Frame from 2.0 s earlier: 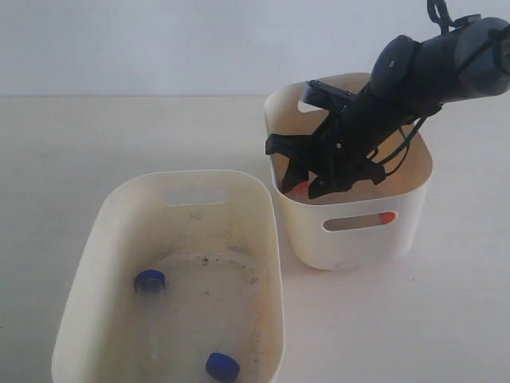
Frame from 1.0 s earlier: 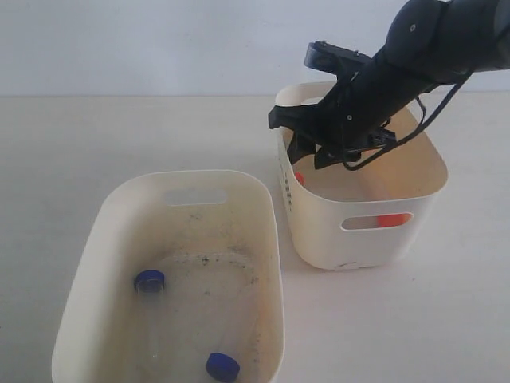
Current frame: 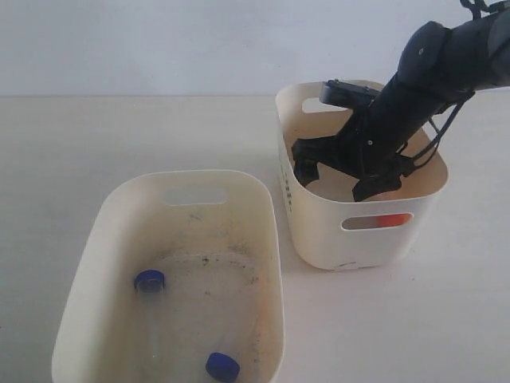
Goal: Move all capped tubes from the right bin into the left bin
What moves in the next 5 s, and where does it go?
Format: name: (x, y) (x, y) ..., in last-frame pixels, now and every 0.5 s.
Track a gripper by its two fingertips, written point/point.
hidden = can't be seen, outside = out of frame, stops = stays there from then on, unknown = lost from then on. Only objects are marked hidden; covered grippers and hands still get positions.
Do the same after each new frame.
orange-capped clear tube: hidden hidden hidden (320, 206) (324, 185) (335, 131) (227, 160) (186, 168) (185, 204) (187, 249) (190, 285)
blue-capped clear tube: (237, 332) (237, 332) (237, 332) (237, 332) (237, 332) (237, 332) (237, 332) (237, 332) (241, 334) (247, 337) (251, 339)
robot's right gripper: (294, 188)/(353, 195) (296, 211)/(354, 209) (293, 213)/(351, 212) (313, 217)/(333, 216) (314, 214)/(335, 214) (317, 140)/(340, 139) (228, 131)/(257, 132) (161, 192)/(194, 180) (127, 213)/(217, 183) (231, 125)/(262, 117) (317, 142)/(344, 132)

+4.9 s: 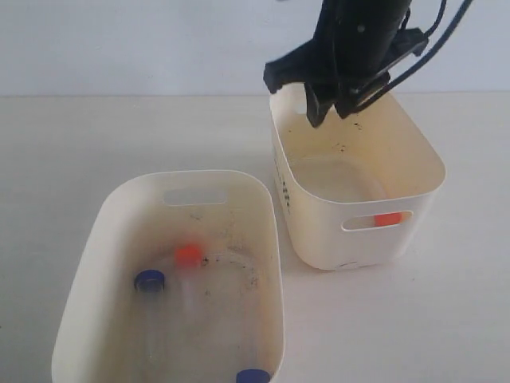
cream bin with checkered marking: (355, 173) (355, 173) (355, 173) (355, 173) (355, 173) (355, 173) (355, 173) (359, 173) (361, 173) (361, 173) (366, 171)
robot's right gripper: (308, 122)/(336, 113) (354, 162)/(380, 152) (353, 174)/(377, 161) (339, 197)/(385, 173) (343, 211)/(387, 188) (349, 207)/(382, 191) (347, 216)/(388, 194) (355, 213)/(386, 197) (354, 214)/(392, 194) (357, 223)/(396, 203) (376, 220)/(396, 208)

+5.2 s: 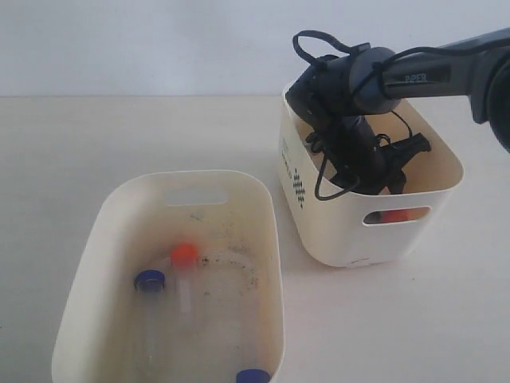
orange-capped clear tube: (382, 199) (378, 170) (353, 100) (284, 111) (211, 185) (208, 258) (194, 332) stops
blue-capped clear tube: (251, 339) (251, 339) (251, 339) (251, 339) (251, 339) (249, 339) (240, 341) stops
robot's right gripper: (376, 220)/(396, 208) (367, 200)/(389, 191) (361, 114)/(389, 107) (266, 35)/(303, 38) (183, 187)/(224, 178) (159, 238)/(252, 214) (142, 229)/(251, 203) (182, 200)/(241, 193) (247, 85)/(250, 86) outside outside

